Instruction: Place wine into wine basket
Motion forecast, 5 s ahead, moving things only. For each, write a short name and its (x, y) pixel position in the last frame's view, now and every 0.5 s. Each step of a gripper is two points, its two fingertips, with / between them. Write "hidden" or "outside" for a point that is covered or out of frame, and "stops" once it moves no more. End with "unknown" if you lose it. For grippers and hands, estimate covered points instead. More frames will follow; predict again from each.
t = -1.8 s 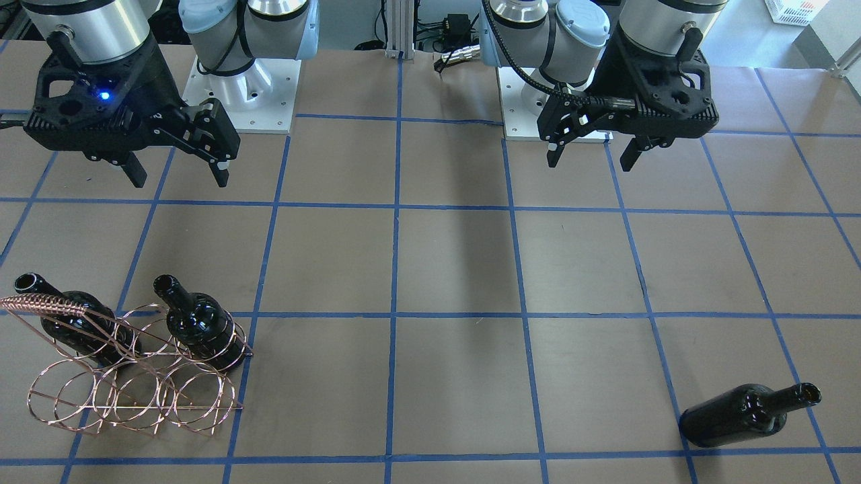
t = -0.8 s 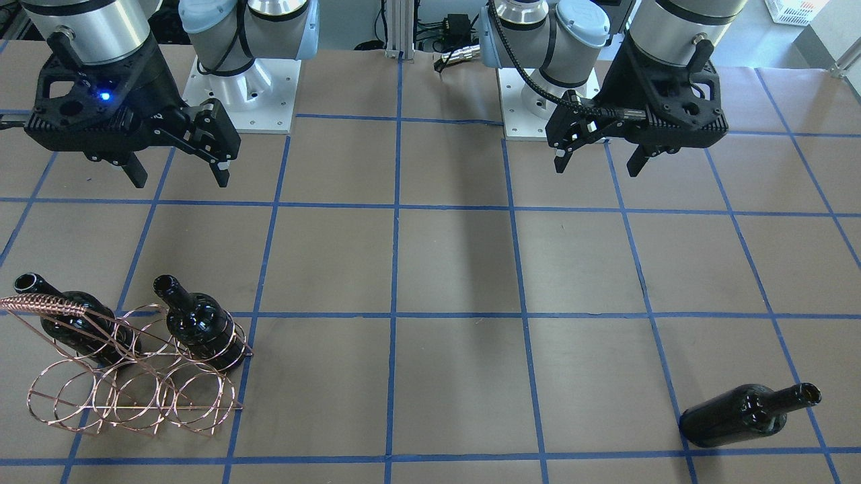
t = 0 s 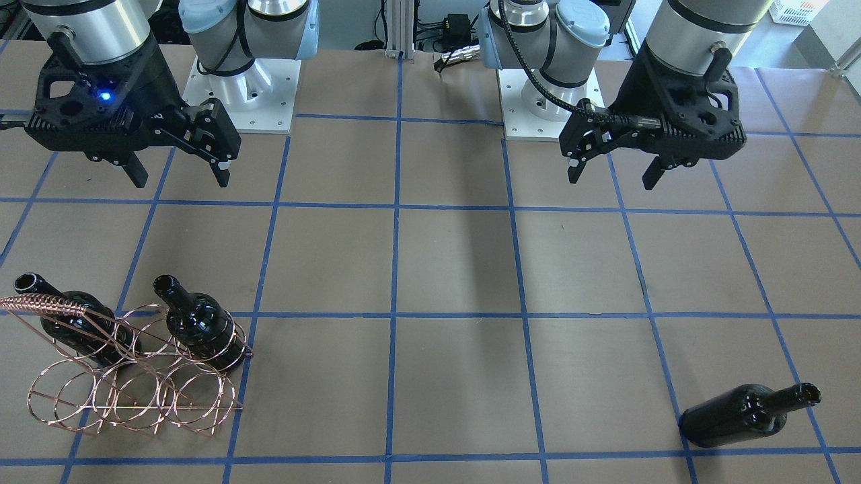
dark wine bottle: (743, 414) (743, 414) (743, 414) (743, 414) (743, 414) (743, 414) (742, 413) (733, 405) (725, 397) (649, 363) (530, 312)
robot's left gripper: (645, 187)/(576, 182) (753, 256)/(680, 249) (832, 338)/(762, 333) (842, 387)/(775, 382) (831, 409)/(767, 403) (812, 414)/(766, 408) (803, 410)/(769, 405) (798, 409)/(772, 406) (799, 401)/(775, 397) (686, 342)/(662, 339) (539, 284)/(516, 280)

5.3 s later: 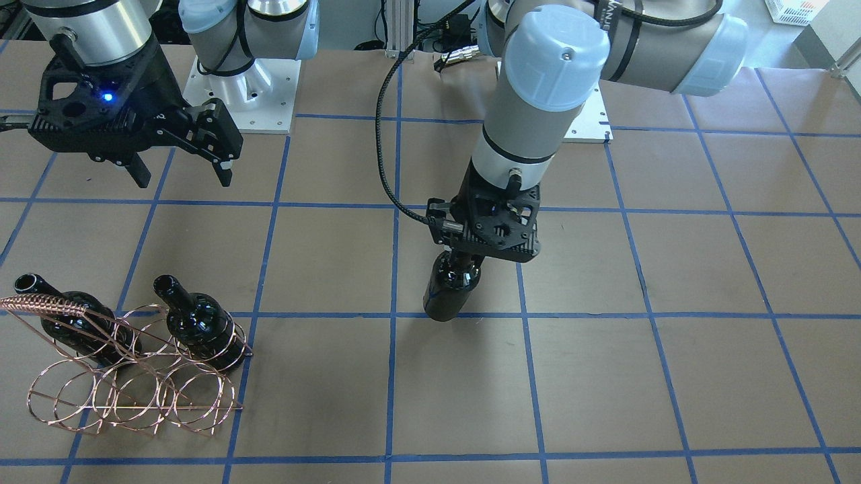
dark wine bottle: (453, 280) (427, 275) (418, 269) (419, 265) stops
robot's left gripper: (478, 264)/(456, 260) (435, 256)/(414, 251) (433, 251)/(413, 245) (434, 249)/(414, 244) (443, 244)/(410, 236) (503, 220)/(440, 210) (643, 226)/(577, 228) (688, 226)/(625, 230) (686, 230)/(624, 234) (686, 225)/(623, 229) (679, 225)/(618, 229)
robot's right gripper: (225, 181)/(148, 181) (225, 181)/(148, 181) (225, 181)/(149, 181) (225, 181)/(148, 181) (225, 181)/(149, 181) (225, 181)/(149, 181) (223, 183)/(146, 183) (265, 205)/(190, 202) (382, 212)/(312, 210) (431, 223)/(369, 222) (438, 229)/(384, 229)

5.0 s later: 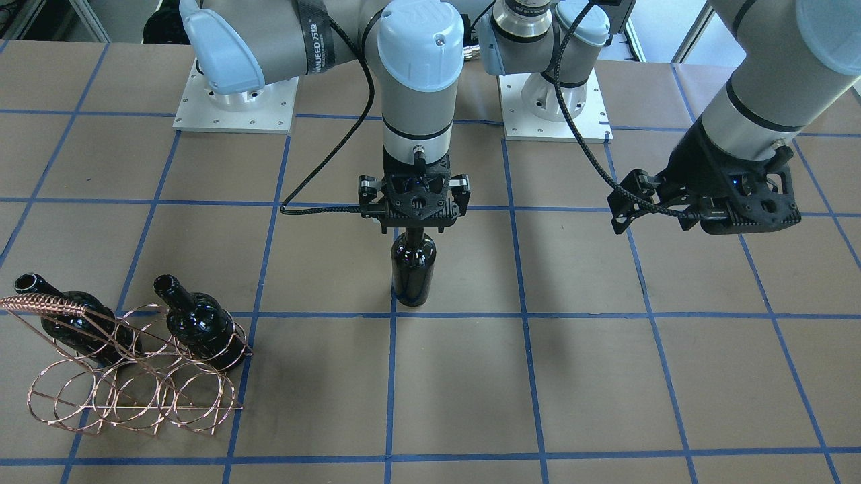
dark wine bottle: (413, 263) (413, 263) (413, 263) (407, 263) (399, 263) (391, 263) (308, 251) (219, 251) (154, 265) (92, 279) (100, 292)
robot's right gripper: (437, 229)/(384, 229) (430, 230)/(389, 230) (424, 234)/(398, 234) (424, 237)/(397, 237) (421, 237)/(401, 237) (413, 233)/(392, 234) (318, 216)/(294, 217) (184, 194)/(156, 195) (89, 196)/(59, 197) (54, 236)/(23, 237) (64, 256)/(35, 257)

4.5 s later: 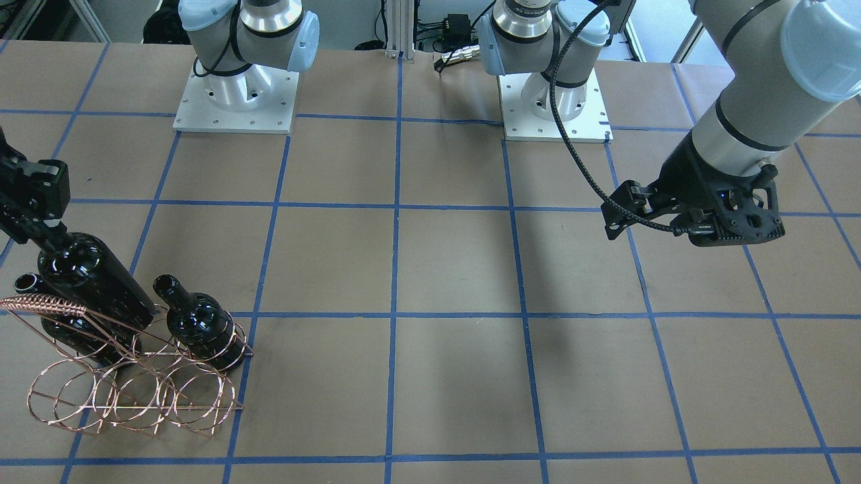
dark wine bottle: (91, 278) (99, 291) (109, 304) (122, 317) (131, 324) stops
robot's left gripper: (671, 231)/(611, 235) (671, 231)/(611, 235) (670, 231)/(611, 235) (670, 231)/(610, 235) (665, 230)/(605, 233) (664, 225)/(603, 228) (667, 223)/(606, 227) (667, 221)/(606, 224) (660, 212)/(597, 213) (641, 199)/(575, 197) (641, 196)/(575, 194)
robot's right gripper: (54, 235)/(23, 235) (64, 256)/(34, 257) (71, 270)/(41, 271) (88, 291)/(61, 292) (99, 306)/(74, 307) (94, 278)/(29, 279) (108, 174)/(25, 172) (197, 142)/(118, 137) (220, 166)/(140, 163) (223, 173)/(144, 170) (229, 173)/(153, 171)

